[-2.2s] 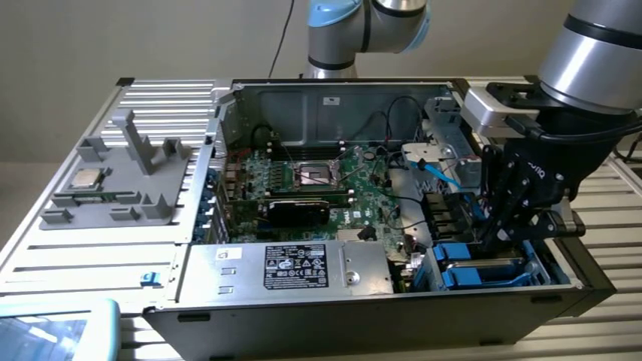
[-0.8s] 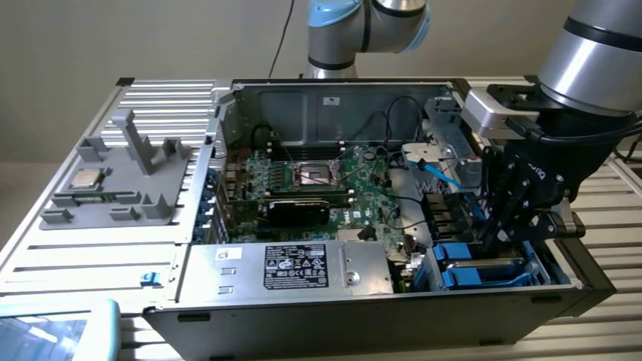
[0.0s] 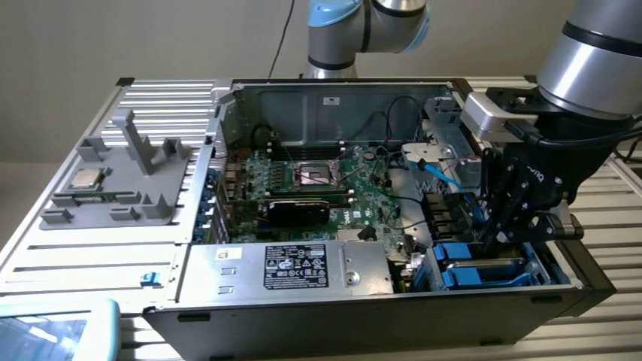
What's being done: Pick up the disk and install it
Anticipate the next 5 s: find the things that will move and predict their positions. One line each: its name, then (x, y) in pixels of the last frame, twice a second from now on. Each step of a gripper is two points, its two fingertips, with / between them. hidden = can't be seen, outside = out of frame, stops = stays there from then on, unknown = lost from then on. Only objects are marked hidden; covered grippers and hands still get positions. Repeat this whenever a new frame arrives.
gripper: (490, 240)/(493, 244) (490, 240)/(493, 244) (489, 234)/(497, 247) (496, 220)/(509, 239) (505, 210)/(520, 230) (509, 201)/(525, 219) (508, 196)/(524, 214) (499, 195)/(515, 212) stops

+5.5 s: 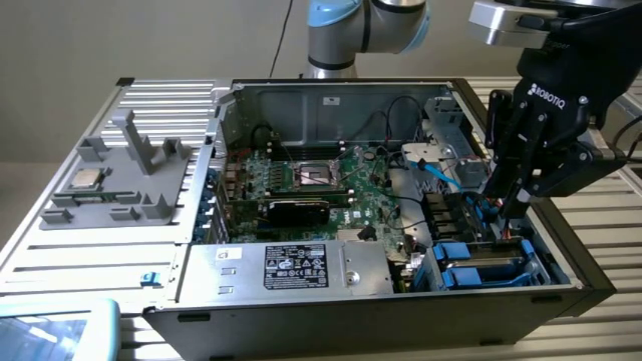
gripper: (496, 195)/(512, 212) (494, 194)/(509, 211) (488, 195)/(502, 212) (481, 198)/(494, 214) (478, 199)/(490, 215) (477, 200)/(489, 216) stops

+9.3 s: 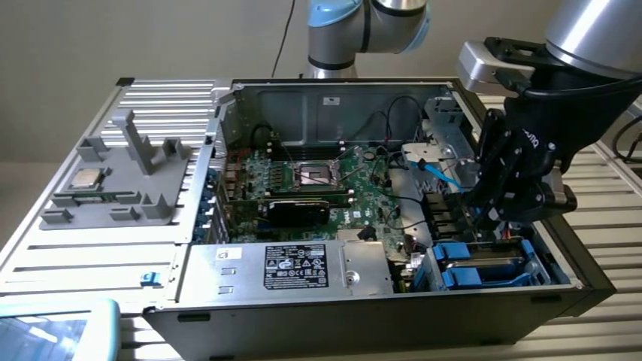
gripper: (477, 204)/(485, 223) (479, 204)/(487, 223) (479, 206)/(486, 221) (481, 211)/(483, 216) (481, 211)/(483, 215) (483, 215)/(485, 219) (485, 219)/(487, 224) (485, 219)/(487, 224) (485, 219)/(487, 224) (485, 220)/(487, 224) (480, 221)/(481, 225)

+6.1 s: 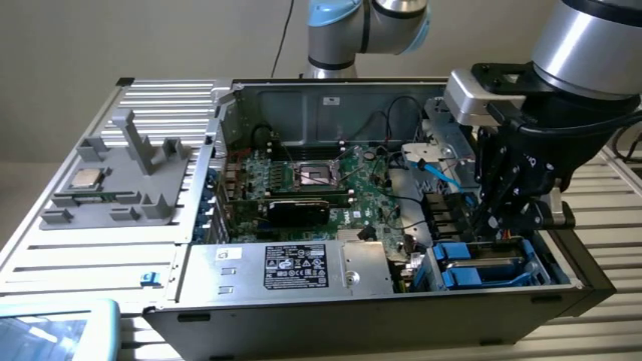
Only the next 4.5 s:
gripper: (483, 224)/(485, 228) (483, 229)/(485, 233) (482, 230)/(484, 234) (481, 233)/(484, 237) stops

